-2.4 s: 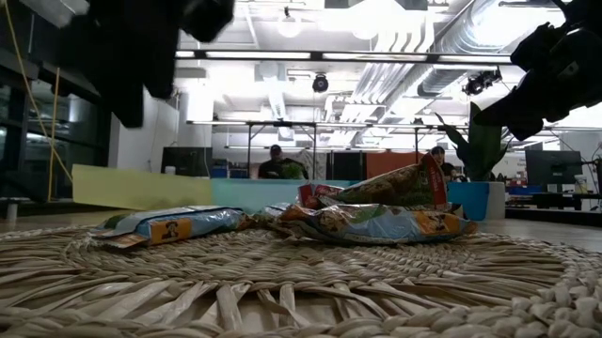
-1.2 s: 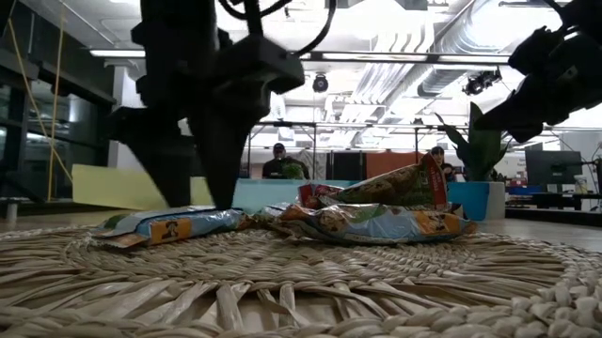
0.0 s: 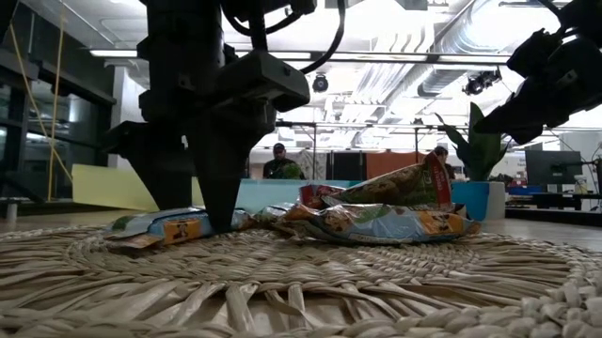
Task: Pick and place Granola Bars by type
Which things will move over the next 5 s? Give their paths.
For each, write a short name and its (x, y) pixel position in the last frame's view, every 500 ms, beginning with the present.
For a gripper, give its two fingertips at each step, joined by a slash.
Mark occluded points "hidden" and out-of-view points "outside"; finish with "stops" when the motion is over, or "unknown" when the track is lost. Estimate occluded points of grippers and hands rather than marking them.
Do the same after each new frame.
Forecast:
blue granola bar: (179, 226) (174, 224) (169, 220) (181, 220) (193, 220) (193, 220) (193, 220) (195, 221) (196, 221) (192, 219) (185, 214)
robot's left gripper: (176, 246)/(212, 243) (180, 246)/(200, 245) (181, 230)/(200, 228) (208, 181)/(225, 178) (212, 144)/(228, 141) (198, 180)/(229, 175) (182, 203)/(232, 205) (173, 235)/(227, 240) (181, 238)/(213, 241) (184, 239)/(206, 241) (179, 236)/(199, 238)

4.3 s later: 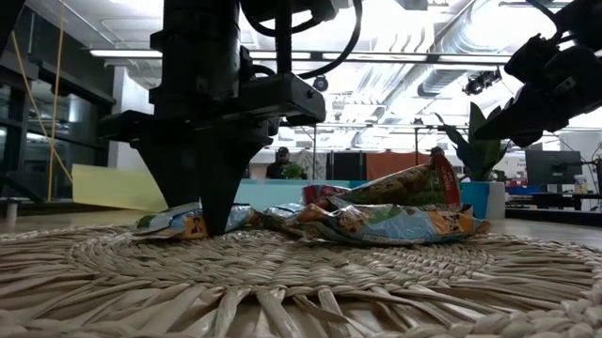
blue granola bar: (195, 221) (188, 216) (197, 188) (229, 124) (263, 60) (278, 36) (293, 12) (290, 44) (281, 117) (279, 177) (278, 198)
robot's left gripper: (186, 239)/(208, 241) (179, 237)/(200, 239) (187, 210)/(206, 211) (223, 140)/(239, 136) (285, 43)/(297, 30) outside outside (313, 54)/(317, 44) (285, 123)/(293, 119) (276, 188)/(285, 187) (275, 197)/(285, 196)

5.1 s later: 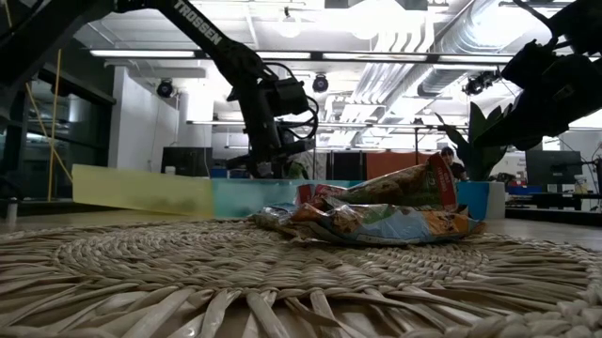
blue granola bar: (385, 224) (385, 224) (385, 224) (385, 224) (385, 224) (385, 224) (385, 224) (385, 224) (385, 224) (385, 224) (410, 225)
robot's left gripper: (276, 198)/(286, 196) (275, 199)/(295, 194) (283, 124)/(299, 110) (239, 77)/(228, 45) (253, 88)/(201, 97) (260, 163)/(199, 186) (285, 181)/(226, 195) (302, 189)/(243, 205) (304, 201)/(244, 218) (307, 223)/(245, 239) (300, 227)/(264, 238)

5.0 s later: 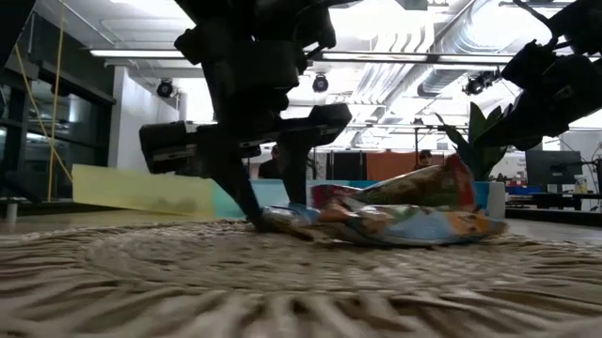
blue granola bar: (293, 221) (293, 219) (329, 158) (288, 33) (291, 4) (302, 10) (297, 49) (274, 117) (267, 171) (265, 190) (262, 205)
blue granola bar: (410, 225) (420, 225) stops
robot's left gripper: (300, 227)/(264, 238) (300, 229)/(282, 234) (339, 164)/(329, 165) outside outside outside (309, 49)/(312, 44) (270, 133)/(275, 132) (272, 178)/(277, 178) (274, 187)/(279, 187) (273, 190)/(290, 186)

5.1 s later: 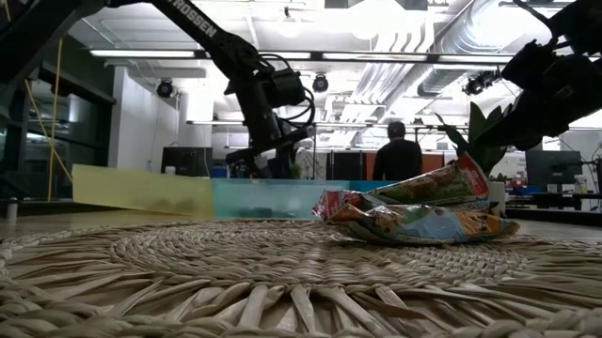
robot's left gripper: (275, 190)/(293, 185) (299, 169)/(313, 156) (319, 42)/(316, 10) outside outside (359, 8)/outside (406, 70)/(436, 1) (388, 162)/(424, 139) (382, 173)/(417, 158) (394, 187)/(435, 169) (382, 217)/(423, 217)

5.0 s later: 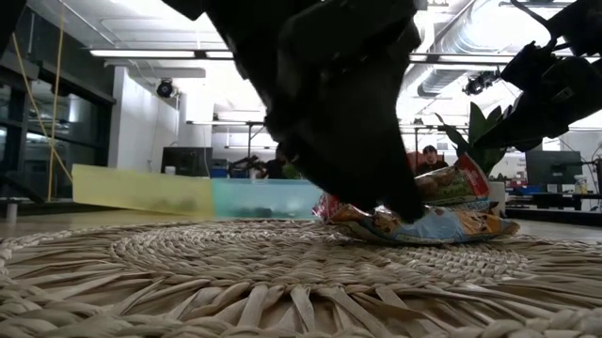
blue granola bar: (423, 224) (427, 225) (430, 225) (432, 225) (427, 223) (446, 135) hidden hidden hidden (258, 92) (267, 161)
robot's left gripper: (379, 215)/(418, 215) (384, 246)/(418, 253) (384, 250)/(408, 256) (386, 254)/(402, 258) (385, 242)/(397, 244) (406, 156)/(415, 150) (399, 2)/outside outside outside (259, 92)/(267, 92) (267, 167)/(275, 165)

